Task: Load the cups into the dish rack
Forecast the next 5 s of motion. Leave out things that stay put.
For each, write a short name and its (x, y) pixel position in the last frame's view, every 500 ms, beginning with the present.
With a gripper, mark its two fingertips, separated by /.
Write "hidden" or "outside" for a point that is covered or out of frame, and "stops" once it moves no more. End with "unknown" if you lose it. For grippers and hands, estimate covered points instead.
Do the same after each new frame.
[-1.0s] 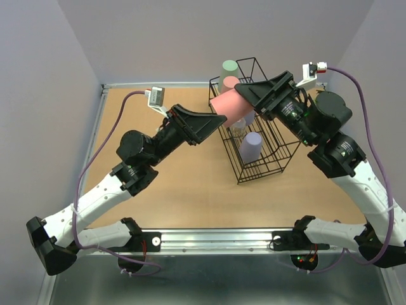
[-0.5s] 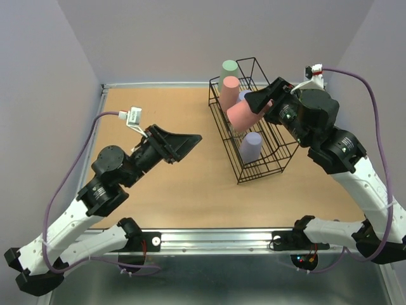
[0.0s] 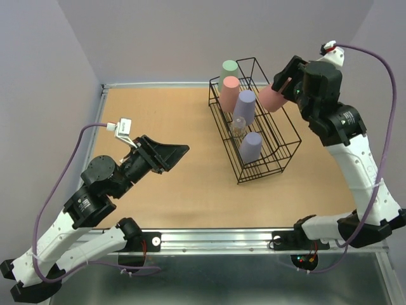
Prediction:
pink cup: (275, 96) (290, 91) (282, 97) (280, 105) (281, 109) (282, 112) stops
robot's left gripper: (183, 146)/(190, 145) (178, 150)/(186, 150) (172, 152)/(179, 152) (173, 152)/(180, 152) (174, 152)/(181, 152) (175, 152)/(182, 152) (175, 153)/(182, 152) (176, 153)/(183, 152) (172, 150)/(180, 149) (156, 136)/(177, 134) (131, 144)/(153, 136)
robot's right gripper: (278, 76)/(296, 84) (290, 75)/(303, 86) (281, 81)/(293, 91) (277, 92)/(289, 102) (280, 95)/(292, 105) (282, 97)/(294, 107) (281, 96)/(297, 109) (287, 95)/(303, 109) (303, 79)/(321, 92) (305, 117)/(323, 121) (306, 157)/(323, 155)

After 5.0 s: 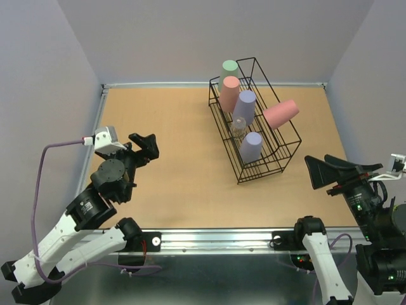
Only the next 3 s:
robot's left gripper: (132, 142)/(154, 135) (121, 153)/(144, 146) (118, 152)/(140, 144) (119, 145)/(140, 139) (122, 133)/(143, 130) (124, 140)/(144, 137) (124, 140)/(144, 137)
robot's right gripper: (307, 155)/(324, 154) (296, 175)/(312, 173) (294, 182)/(311, 183) (301, 183)/(319, 189) (308, 182)/(325, 194) (308, 183)/(324, 196) (310, 186)/(323, 201)

